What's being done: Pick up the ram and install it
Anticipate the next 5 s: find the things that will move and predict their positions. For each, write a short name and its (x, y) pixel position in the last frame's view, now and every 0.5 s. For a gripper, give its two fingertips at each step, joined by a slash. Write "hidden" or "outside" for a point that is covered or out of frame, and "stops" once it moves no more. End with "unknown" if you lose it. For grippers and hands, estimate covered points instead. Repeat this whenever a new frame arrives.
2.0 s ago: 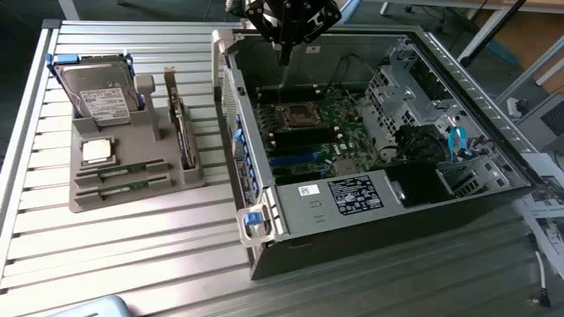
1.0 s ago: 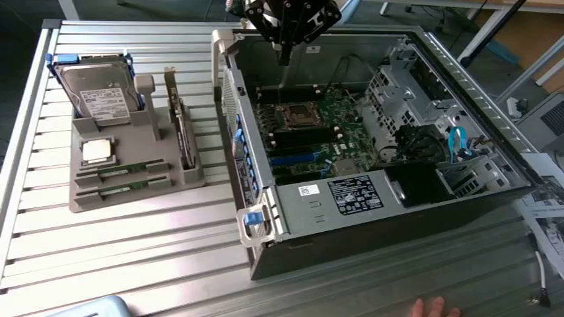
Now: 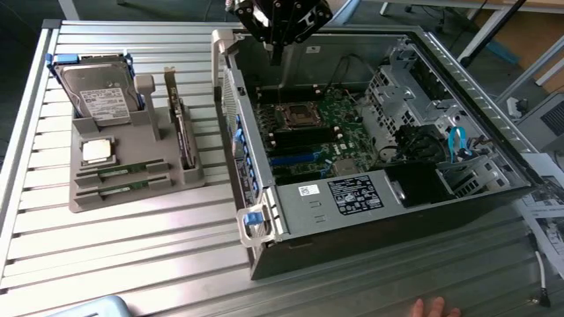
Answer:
gripper: (255, 98)/(254, 98) (251, 98)/(250, 98) (246, 98)/(246, 98) (241, 98)/(241, 97) (235, 97)/(235, 97) (229, 97)/(228, 97) (222, 97)/(222, 97) (214, 97)/(214, 97) (207, 97)/(207, 97) (200, 96)/(200, 96) (192, 96)/(191, 96)

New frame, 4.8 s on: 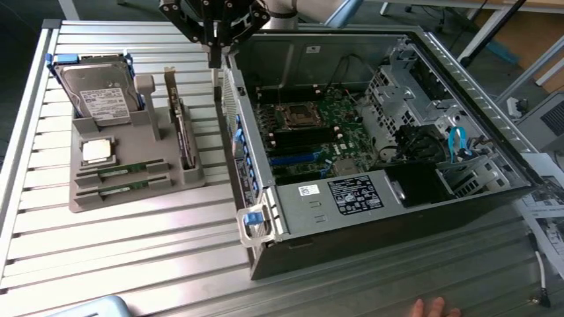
gripper: (195, 96)/(195, 96) (187, 96)/(186, 96) (178, 96)/(177, 96) (172, 96)/(172, 96) stops

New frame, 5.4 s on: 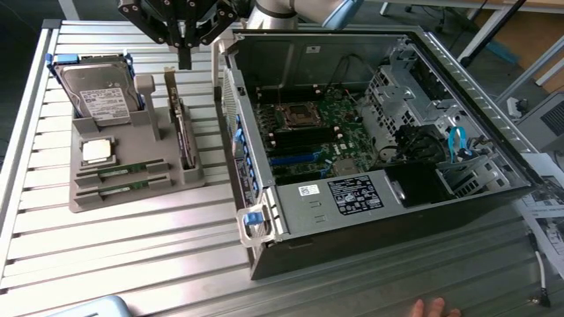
gripper: (169, 96)/(169, 96) (167, 95)/(166, 95) (163, 95)/(162, 95) (158, 95)/(157, 95) (152, 95)/(151, 95) (148, 95)/(148, 95) (143, 95)/(143, 95) (139, 94)/(138, 94) (135, 94)/(134, 94) (131, 94)/(131, 94) (127, 94)/(126, 94)

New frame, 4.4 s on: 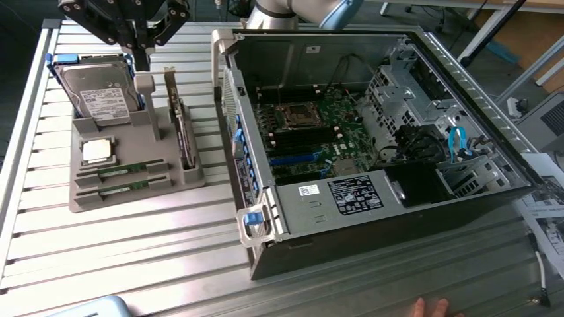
gripper: (132, 94)/(131, 94) (127, 94)/(127, 94) (124, 94)/(124, 94) (121, 94)/(120, 94) (116, 94)/(115, 94) (110, 93)/(110, 93) (104, 93)/(104, 93) (100, 93)/(100, 93) stops

